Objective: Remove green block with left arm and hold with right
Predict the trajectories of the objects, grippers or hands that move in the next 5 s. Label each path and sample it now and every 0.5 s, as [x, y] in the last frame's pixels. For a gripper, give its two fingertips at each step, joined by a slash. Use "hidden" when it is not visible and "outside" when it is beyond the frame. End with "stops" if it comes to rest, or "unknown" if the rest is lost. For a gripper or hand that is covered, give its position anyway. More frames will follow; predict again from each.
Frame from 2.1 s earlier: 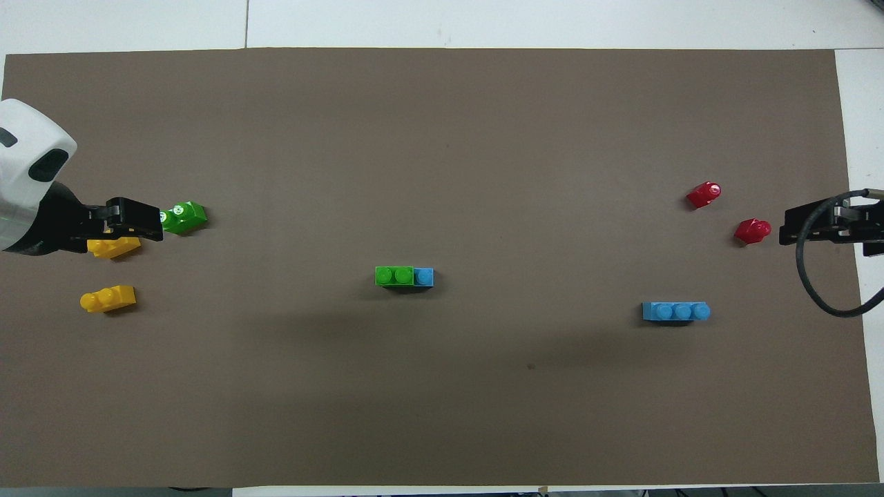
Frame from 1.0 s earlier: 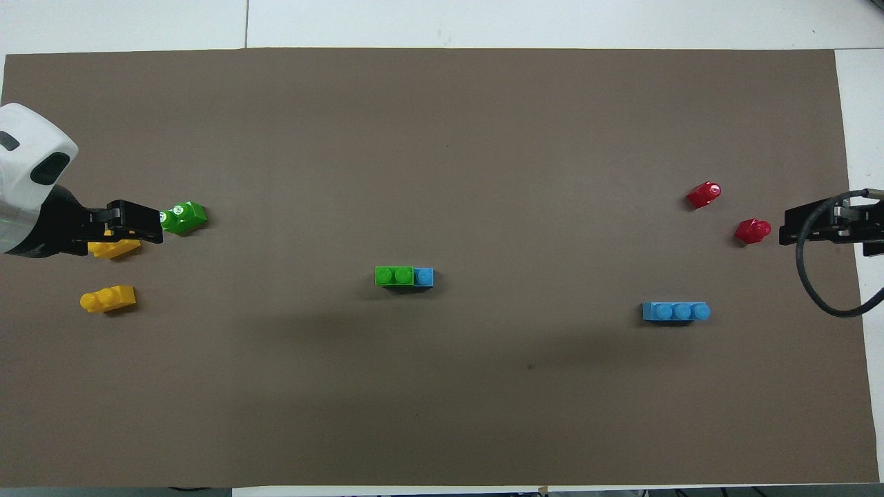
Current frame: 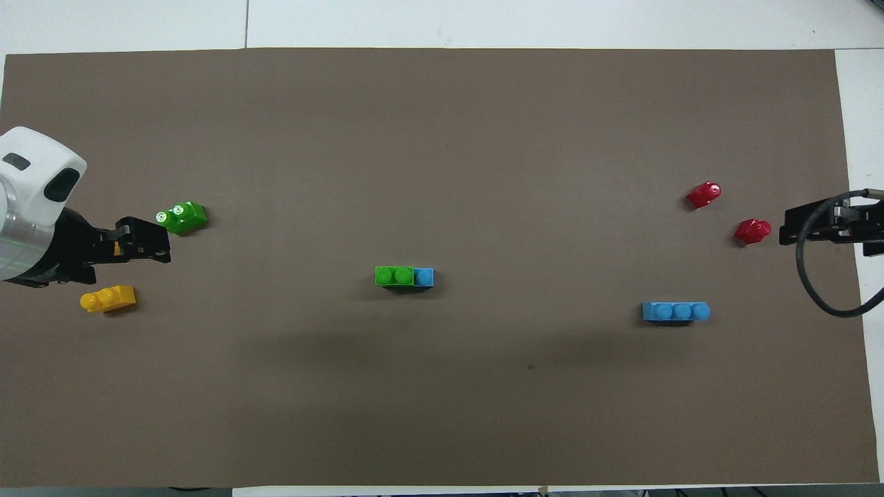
robot's left gripper: [162, 253]/[91, 274] [176, 251]/[115, 292] [243, 240]/[214, 300] [286, 227]/[282, 285] [326, 231]/[331, 286] [339, 230]/[348, 283] [351, 243]/[359, 296] [369, 249]/[379, 301] [375, 252]/[385, 303] [378, 254]/[388, 305] [383, 257]/[393, 306]
robot's right gripper: [864, 246]/[786, 235] [864, 246]/[786, 235] [864, 246]/[786, 235] [866, 245]/[787, 235] [838, 252]/[768, 224] [682, 272]/[651, 206] [568, 292]/[556, 226] [493, 286]/[487, 227] [452, 290]/[451, 235] [435, 298]/[433, 247] [425, 306]/[422, 257]

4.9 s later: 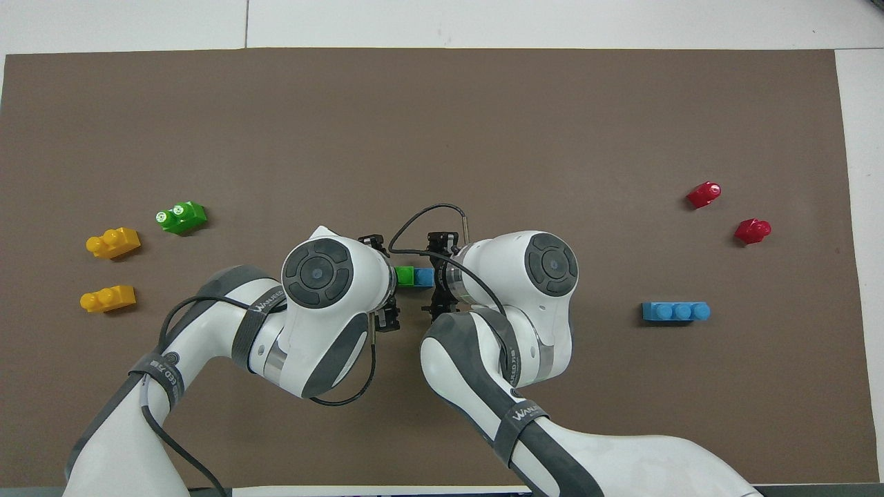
green block: [395, 276] [395, 276] [395, 277] [396, 280] [397, 279] [377, 269] [303, 270] [206, 278] [152, 304] [167, 301] [183, 296]
long blue block: [405, 277] [405, 277] [404, 278] [404, 281] [407, 280] [410, 277] [473, 248] [578, 199] [644, 217] [644, 230] [642, 229]
robot's left gripper: [383, 257]/[393, 306] [384, 258]/[393, 306] [384, 260]/[393, 304] [389, 273]/[392, 291] [389, 271]/[393, 289] [377, 251]/[381, 270] [279, 257]/[279, 279] [206, 262]/[196, 282] [161, 288]/[141, 297] [172, 290]/[153, 295] [190, 284]/[172, 288]
robot's right gripper: [426, 305]/[423, 256] [423, 308]/[423, 259] [426, 304]/[426, 264] [425, 290]/[426, 270] [426, 287]/[426, 269] [427, 284]/[428, 266] [435, 252]/[434, 233] [589, 201]/[586, 181] [661, 225]/[658, 206] [659, 236]/[657, 219] [658, 238]/[657, 221]

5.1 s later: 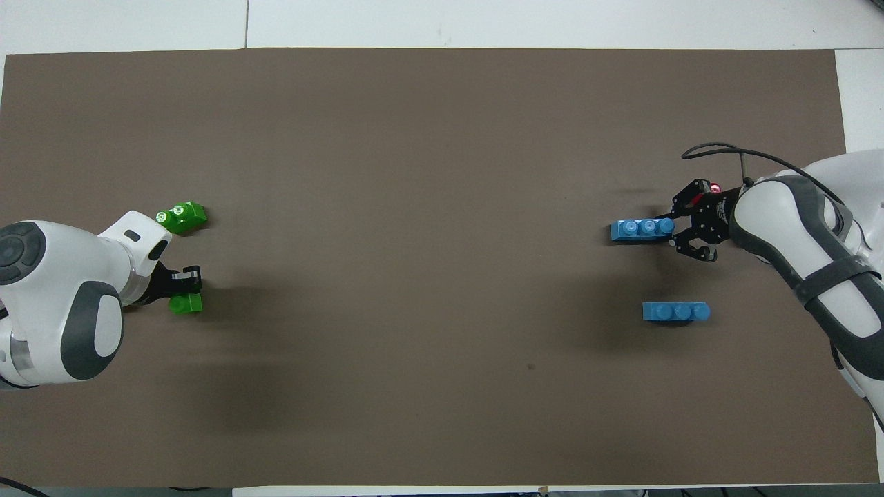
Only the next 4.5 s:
robot's left gripper: [192, 285]/[174, 289] [198, 291]/[179, 295] [211, 286]/[162, 297] [189, 261]/[132, 272] [136, 261]/[66, 274] [100, 246]/[24, 262] [104, 226]/[28, 241] [114, 211]/[37, 224] [111, 222]/[32, 235] [109, 245]/[29, 258]
robot's right gripper: [658, 238]/[657, 221] [667, 249]/[658, 205] [724, 219]/[706, 163] [823, 195]/[769, 150] [883, 192]/[803, 184] [881, 197]/[801, 191] [876, 201]/[797, 196] stops

